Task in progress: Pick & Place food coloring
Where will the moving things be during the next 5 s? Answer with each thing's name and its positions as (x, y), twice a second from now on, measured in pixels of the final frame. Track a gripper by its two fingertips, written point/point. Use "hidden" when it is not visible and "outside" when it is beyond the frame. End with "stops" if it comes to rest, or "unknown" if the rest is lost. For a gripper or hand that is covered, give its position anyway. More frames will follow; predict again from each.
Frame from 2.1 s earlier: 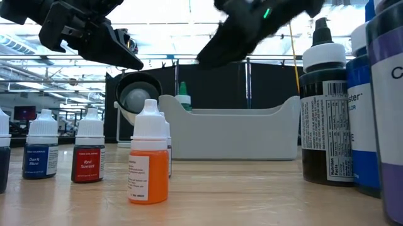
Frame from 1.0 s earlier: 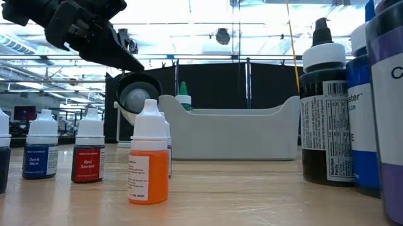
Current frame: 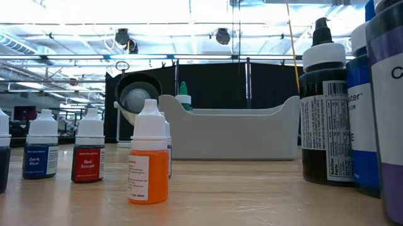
large blue food coloring bottle: (378, 109) (378, 109) (378, 109) (378, 109) (378, 109) (378, 109) (378, 109) (378, 109) (372, 109) stops
robot's left gripper: outside outside outside outside (342, 45)/(350, 38) (347, 52)/(354, 46) (362, 37)/(370, 30) (349, 51)/(357, 43) (348, 48)/(356, 40) (350, 37)/(359, 27) outside
robot's right gripper: outside outside outside outside outside outside outside outside outside/(359, 170) outside/(363, 185) outside

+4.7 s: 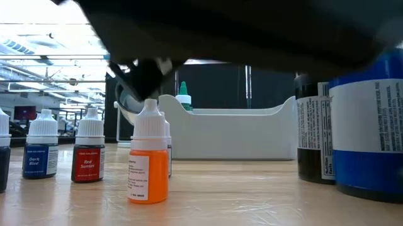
robot's right gripper: outside/(402, 181) outside outside outside outside outside outside outside outside outside outside

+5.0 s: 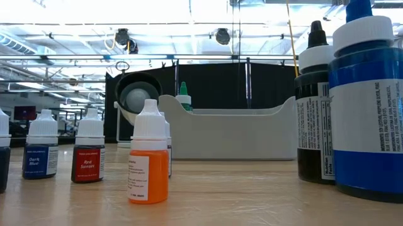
large purple food coloring bottle: hidden (168, 5) (186, 22) (203, 40) (220, 57) (216, 75) (213, 91) (211, 99) (212, 99) (213, 103) (215, 111)
robot's right gripper: outside outside/(146, 1) (142, 29)/(146, 35) (184, 33)/(186, 38) (201, 58)/(203, 62) (197, 80)/(200, 83) (195, 100)/(198, 103) (192, 104)/(195, 107) (193, 102)/(195, 106) (194, 105)/(197, 109) (194, 103)/(198, 108)

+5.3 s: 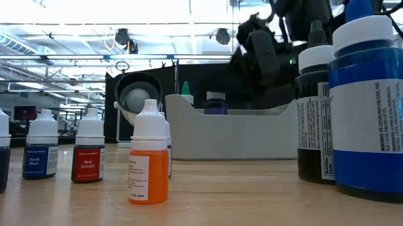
large purple food coloring bottle: (216, 115) (216, 115) (216, 115) (216, 115) (216, 115) (216, 115) (216, 115) (216, 115) (216, 115) (214, 110) (205, 94)
robot's right gripper: (192, 88)/(196, 95) (205, 64)/(207, 72) (207, 72)/(209, 80) (210, 83)/(213, 88) (213, 83)/(215, 89) (214, 87)/(217, 93) (212, 85)/(217, 91) (208, 95)/(214, 99) (208, 97)/(214, 102) (209, 99)/(211, 101) (202, 79)/(204, 83)

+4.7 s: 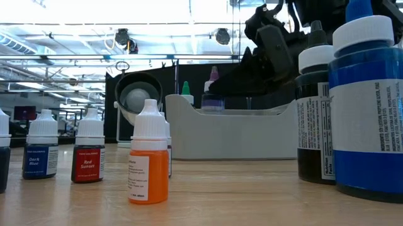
large purple food coloring bottle: (213, 107) (200, 85) (193, 102) (189, 108) (188, 110) (189, 114) stops
robot's left gripper: outside outside outside outside outside outside outside outside (148, 81)/(146, 83) (153, 98)/(153, 99) (162, 105)/(162, 106)
robot's right gripper: (206, 91)/(208, 94) (194, 71)/(197, 75) (185, 84)/(189, 87) (182, 95)/(187, 97) (181, 97)/(185, 100) (180, 99)/(186, 103) (176, 84)/(184, 91) (226, 27)/(222, 34) (258, 43)/(258, 43) (297, 70)/(297, 70) (298, 105)/(298, 105)

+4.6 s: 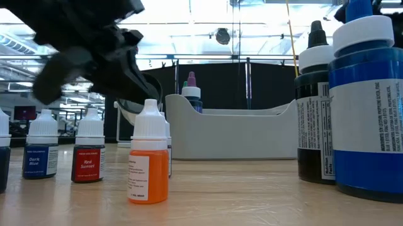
large purple food coloring bottle: (191, 114) (189, 114) (188, 114) (186, 114) (185, 114) (187, 114) (212, 116) (212, 117) (213, 118) (213, 118) (218, 118)
white plastic caddy: (236, 132) (233, 132) (231, 132) (228, 132) (227, 132) (228, 132) (251, 133) stops
green-capped food coloring bottle: (185, 118) (184, 118) (183, 118) (183, 118) hidden hidden (208, 119) stops
robot's left gripper: (157, 100)/(157, 100) (161, 106)/(161, 107) (166, 111)/(166, 112) (167, 114)/(167, 115) (164, 117)/(164, 118) (150, 122)/(149, 124) (130, 118)/(130, 119) (141, 104)/(140, 105) (168, 99)/(168, 99) (166, 104)/(165, 104) (167, 105)/(166, 106)
robot's right gripper: (301, 78)/(301, 78) (298, 108)/(298, 108) (288, 118)/(288, 118) (269, 118)/(269, 118) (273, 124)/(273, 124) (278, 129)/(278, 129) (298, 122)/(298, 122) (304, 129)/(304, 129) (289, 133)/(289, 133) (291, 139)/(291, 139) (282, 128)/(282, 129)

